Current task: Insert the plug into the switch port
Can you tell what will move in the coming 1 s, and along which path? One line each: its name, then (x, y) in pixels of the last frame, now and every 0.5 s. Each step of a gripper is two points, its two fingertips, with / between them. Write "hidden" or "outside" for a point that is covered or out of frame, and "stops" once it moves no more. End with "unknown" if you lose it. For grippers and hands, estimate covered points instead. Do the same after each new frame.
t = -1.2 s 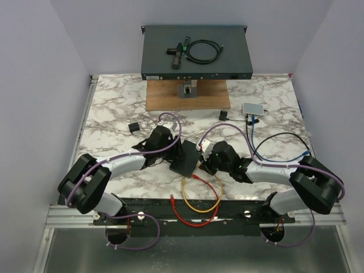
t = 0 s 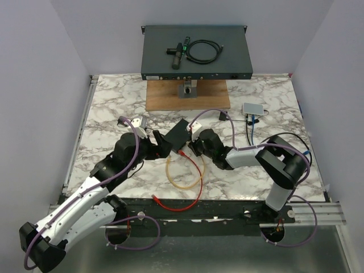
robot's left gripper: (156, 145)/(172, 144) (151, 143)/(169, 145) (141, 140)/(161, 144)
robot's right gripper: (189, 144)/(190, 143) (189, 136)/(197, 130) (199, 133)/(216, 122)

